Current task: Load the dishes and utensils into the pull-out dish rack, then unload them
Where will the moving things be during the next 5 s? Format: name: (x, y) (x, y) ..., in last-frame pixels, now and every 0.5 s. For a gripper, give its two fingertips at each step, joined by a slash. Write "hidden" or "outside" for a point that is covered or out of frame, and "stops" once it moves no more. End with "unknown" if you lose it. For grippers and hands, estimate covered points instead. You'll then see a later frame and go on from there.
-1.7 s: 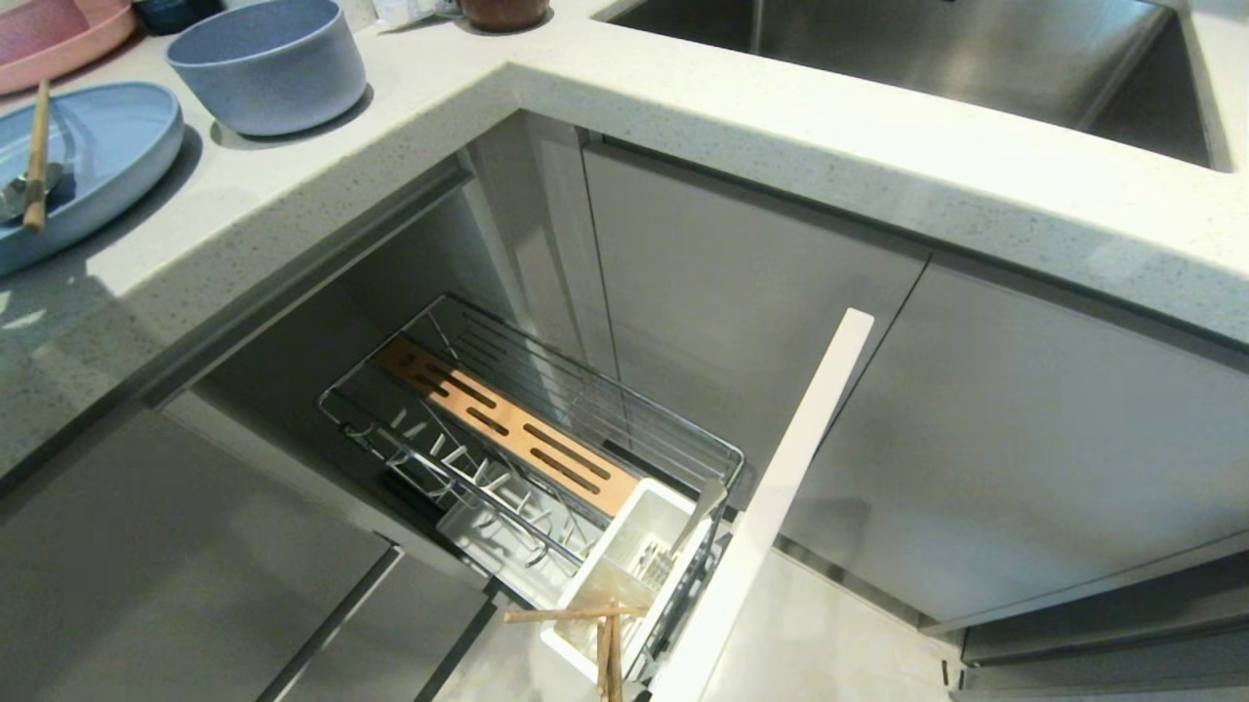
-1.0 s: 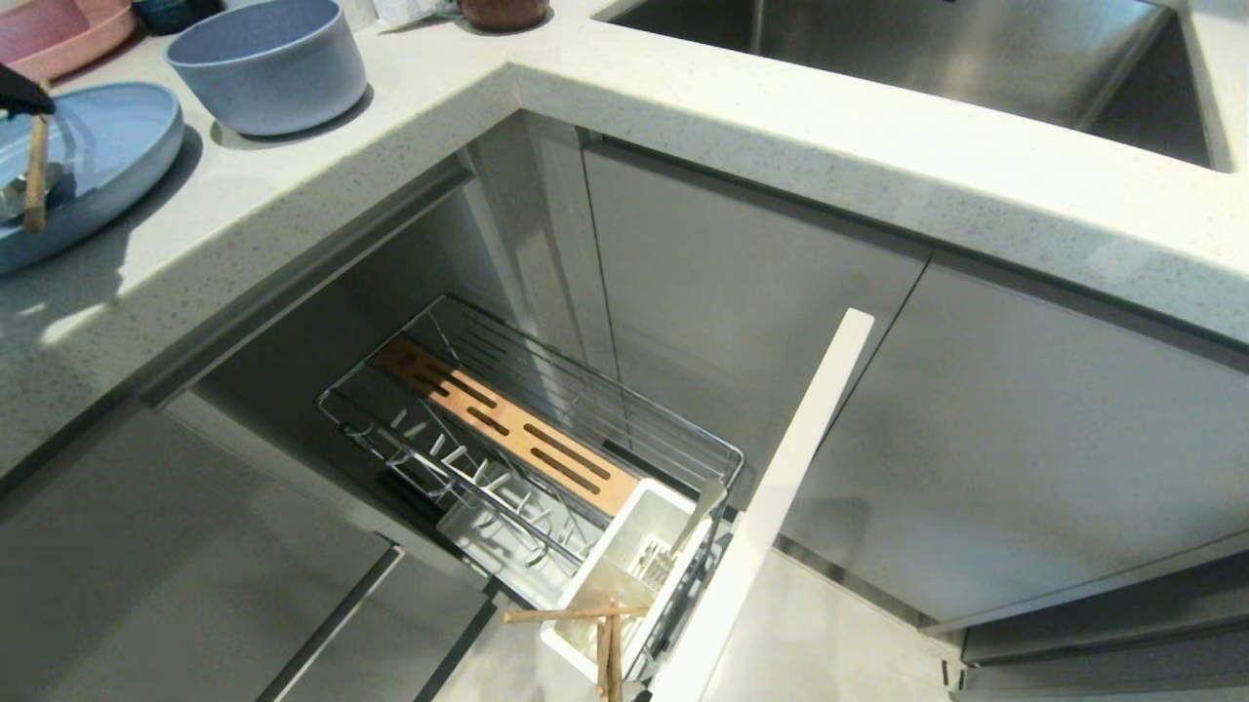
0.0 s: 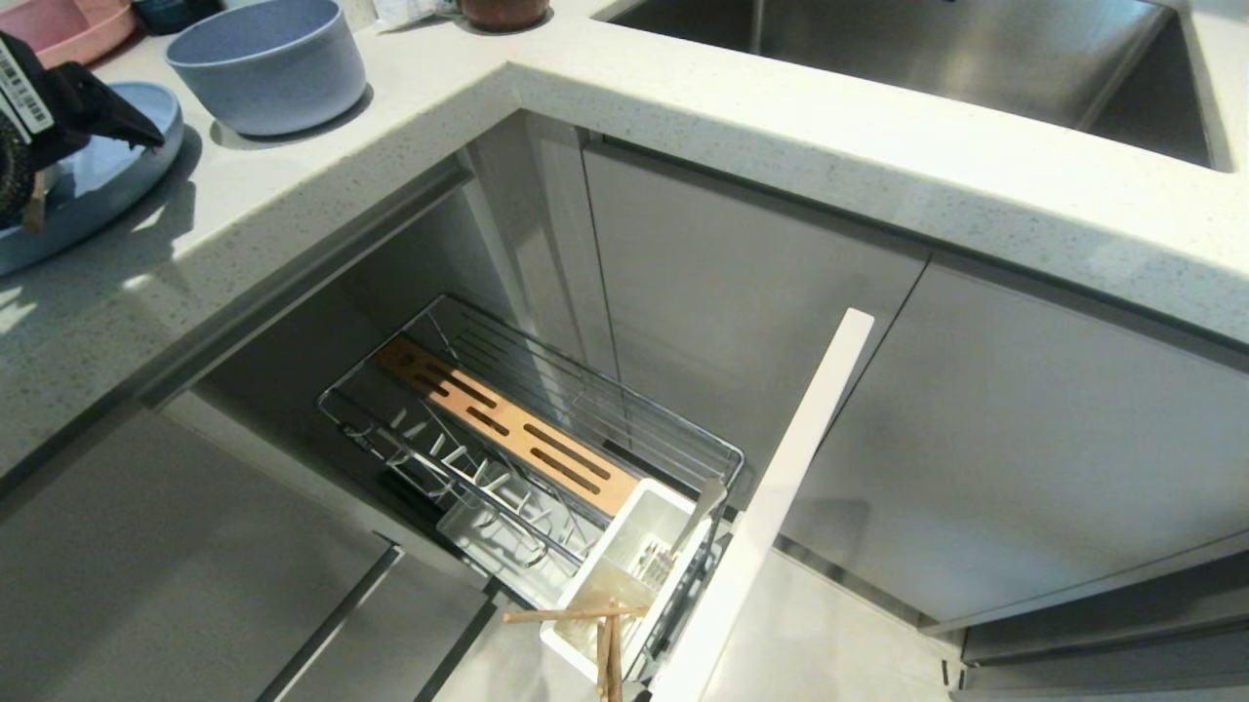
wooden chopstick: (39, 156) (49, 146) (59, 137) (56, 122) (24, 95) hidden hidden (199, 119) (266, 320) (343, 516) (368, 590)
blue plate: (49, 175) (34, 201) (20, 227) (9, 244) stops
robot's left gripper: outside/(160, 133) outside/(169, 139) (55, 181)/(108, 161) (72, 170)/(80, 167) (45, 147)/(53, 144) outside outside (18, 75)/(15, 65) (146, 508)/(144, 514) (268, 573)/(270, 578) (236, 669)/(237, 676)

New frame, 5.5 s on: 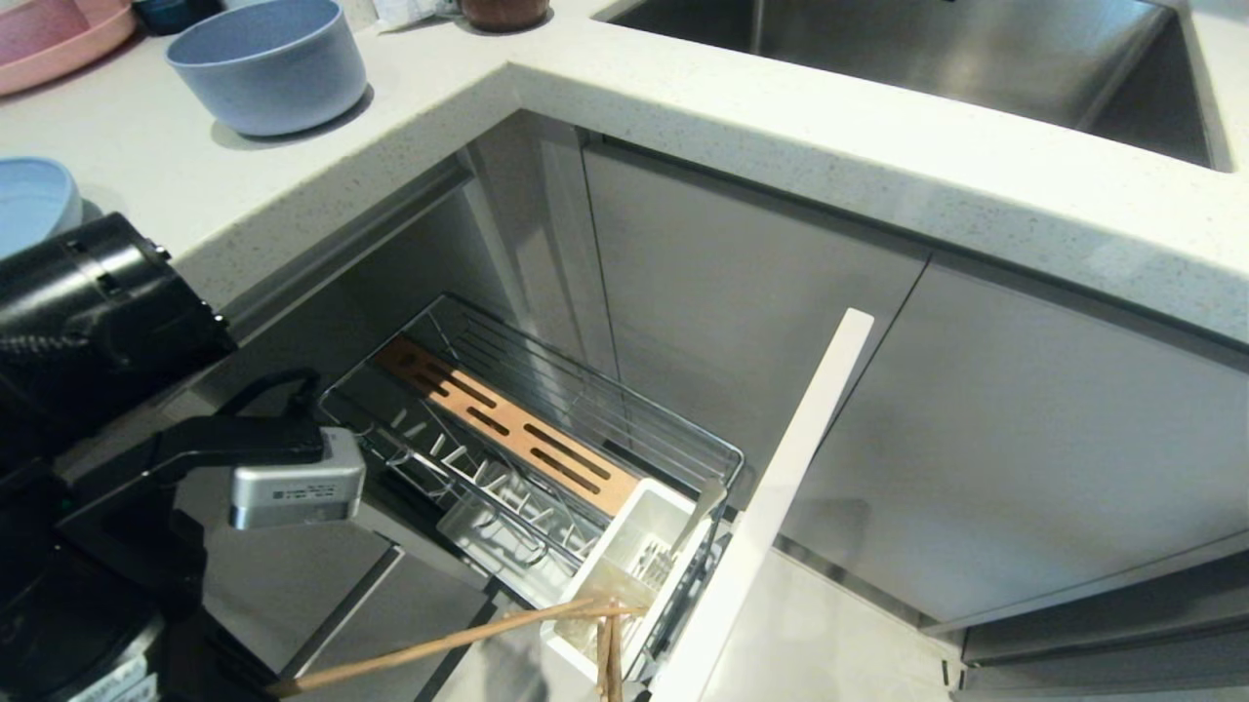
wooden chopstick: (390, 659) (431, 648) (469, 612) (506, 603) (537, 601) (555, 602) (566, 605) stops
robot's left gripper: outside (333, 689)/(335, 696) (385, 639)/(387, 645) (437, 614)/(440, 619) (471, 605)/(473, 610) (493, 599)/(495, 604) (509, 603)/(511, 608) (494, 565)/(530, 633) (467, 521)/(527, 616) (419, 488)/(436, 509) (321, 280)/(324, 280)

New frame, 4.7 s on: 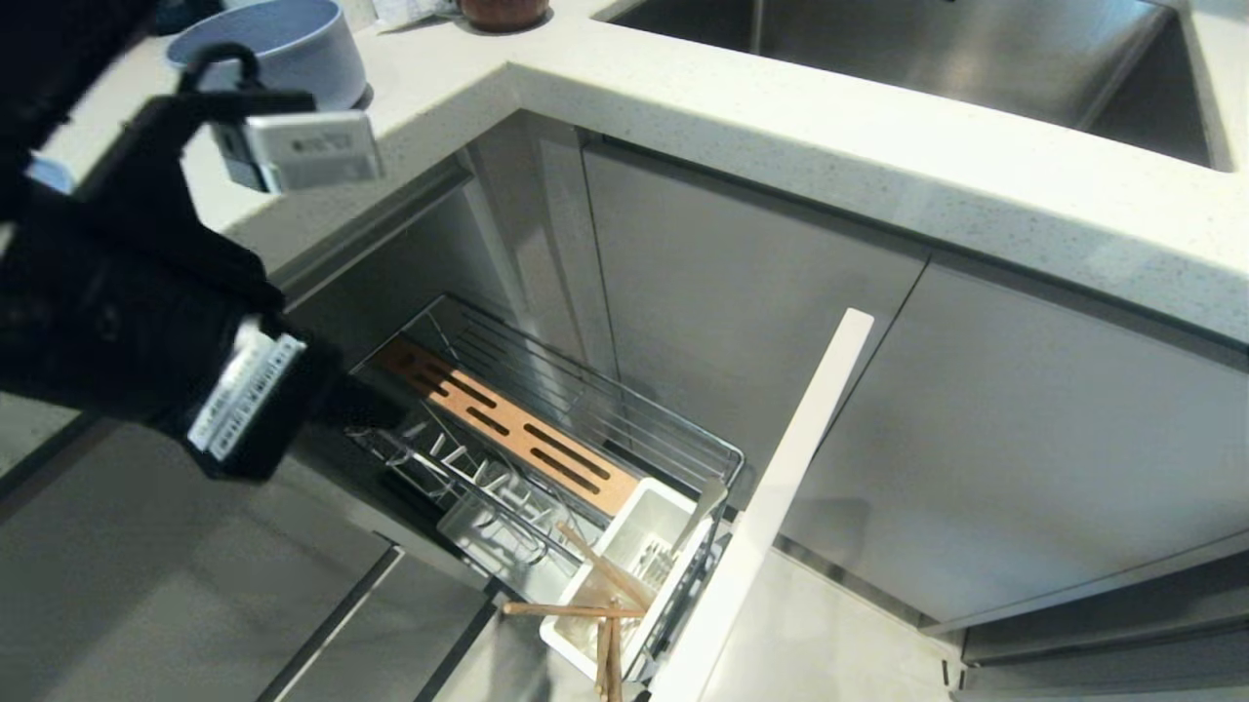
robot's left gripper: (400, 415)/(402, 416) (177, 169)/(180, 168) outside outside outside outside outside outside outside outside outside

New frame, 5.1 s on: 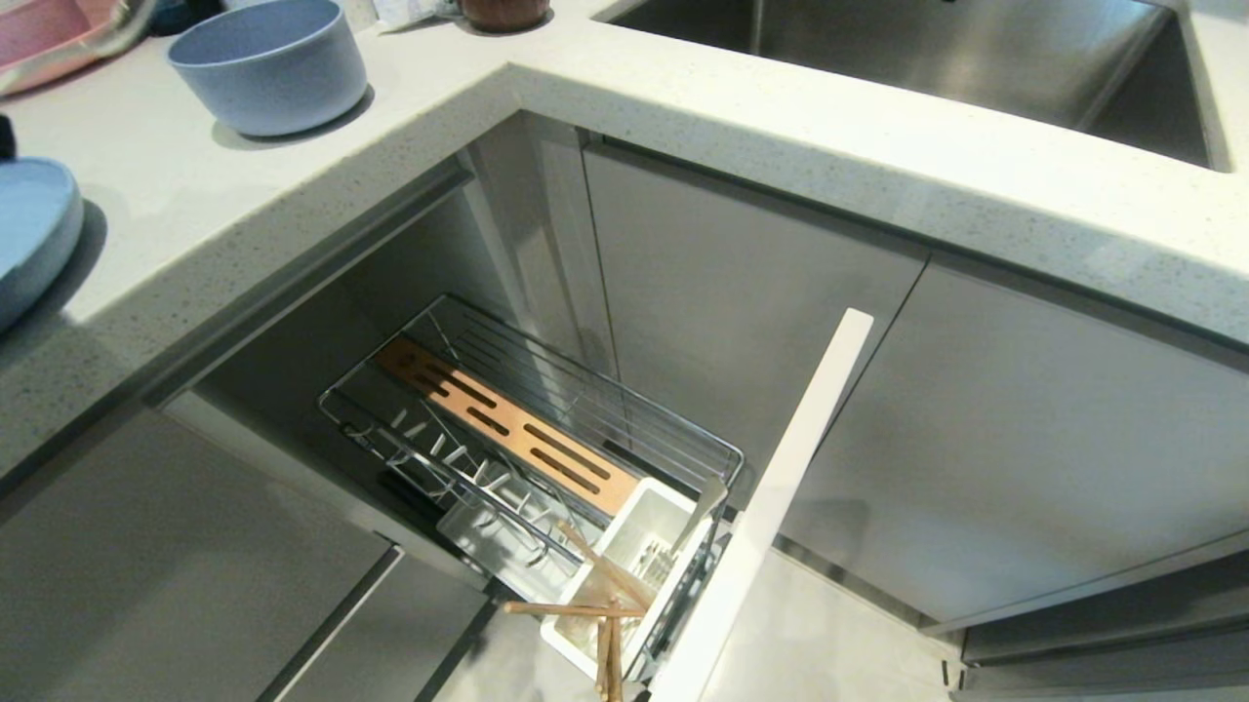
metal spoon: (43, 64) (268, 321) (411, 446) (514, 521) (560, 552) (579, 563) (595, 572) (619, 575) (646, 568) stops
robot's left gripper: (25, 133)/(25, 131) (312, 342)/(314, 343) (484, 481)/(488, 483) (547, 522)/(551, 525) (587, 544)/(590, 547) (590, 569)/(593, 571) (600, 585)/(603, 587) (625, 586)/(628, 588) (641, 577)/(648, 583) (613, 552)/(675, 600) (585, 498)/(671, 556)

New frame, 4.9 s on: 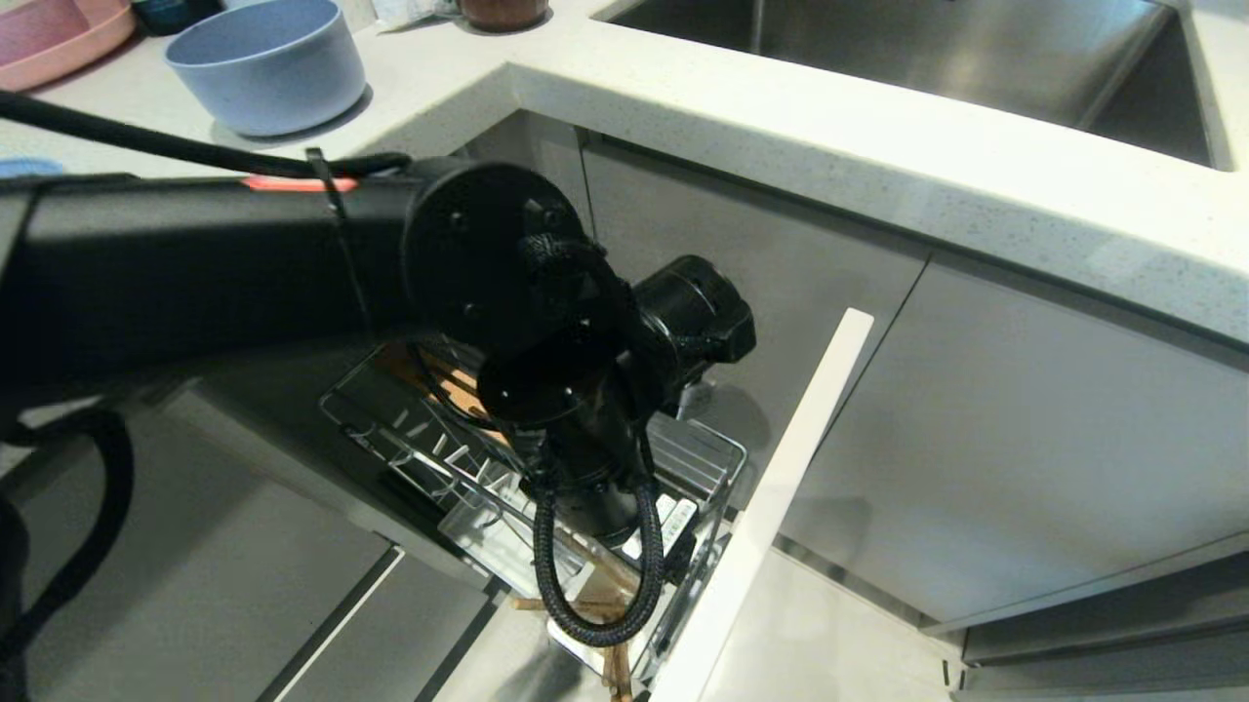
blue bowl: (267, 66) (267, 66) (267, 66) (267, 66) (267, 66) (267, 66) (267, 66) (266, 67) (245, 75) (242, 82) hidden
robot's left gripper: (595, 517)/(680, 580) (550, 432)/(592, 452) (415, 202)/(418, 202) outside outside outside (269, 20)/(386, 45) (289, 50)/(416, 80) (325, 59)/(385, 74) (335, 43)/(341, 44) outside

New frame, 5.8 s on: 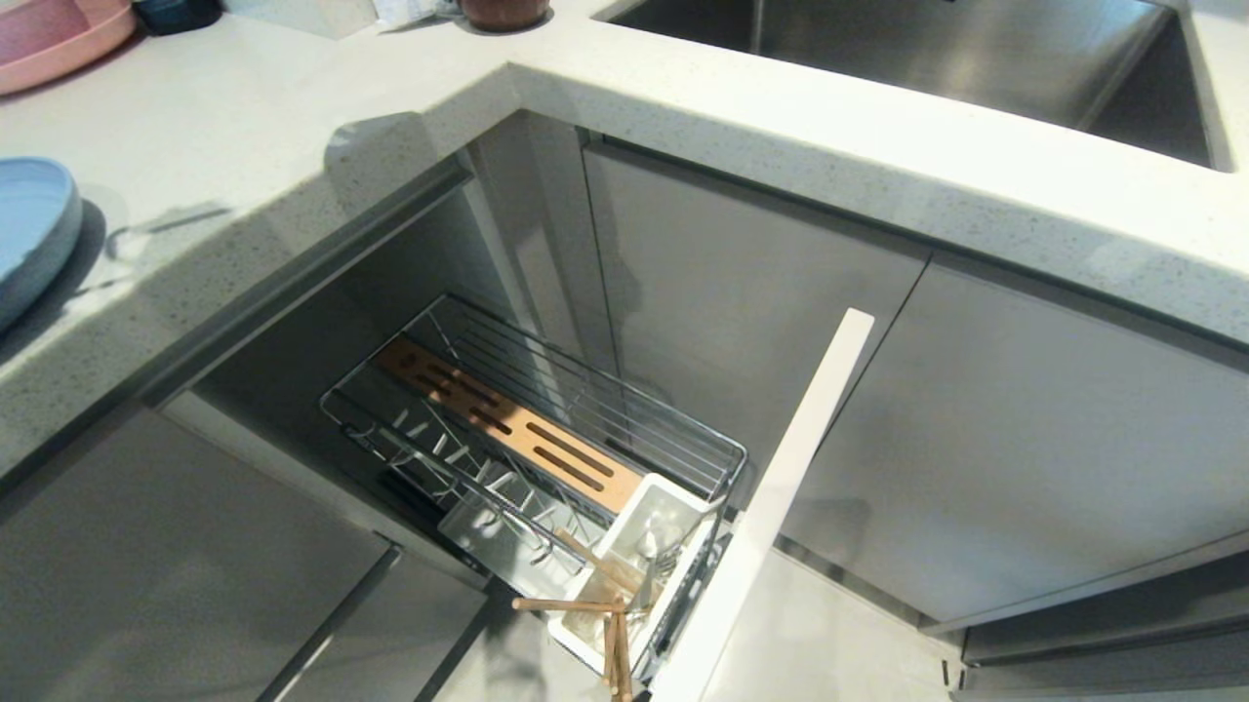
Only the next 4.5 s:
blue bowl: hidden (446, 163) (557, 310) (598, 361) (604, 363) (606, 367) (607, 376) (607, 388) stops
robot's left gripper: outside (482, 28)/(484, 20) (565, 205)/(567, 200) (608, 296)/(610, 292) (608, 310)/(608, 307) (604, 315)/(605, 311) (608, 323)/(609, 320) (612, 337)/(613, 334) (617, 351)/(618, 348) (612, 373)/(625, 328)

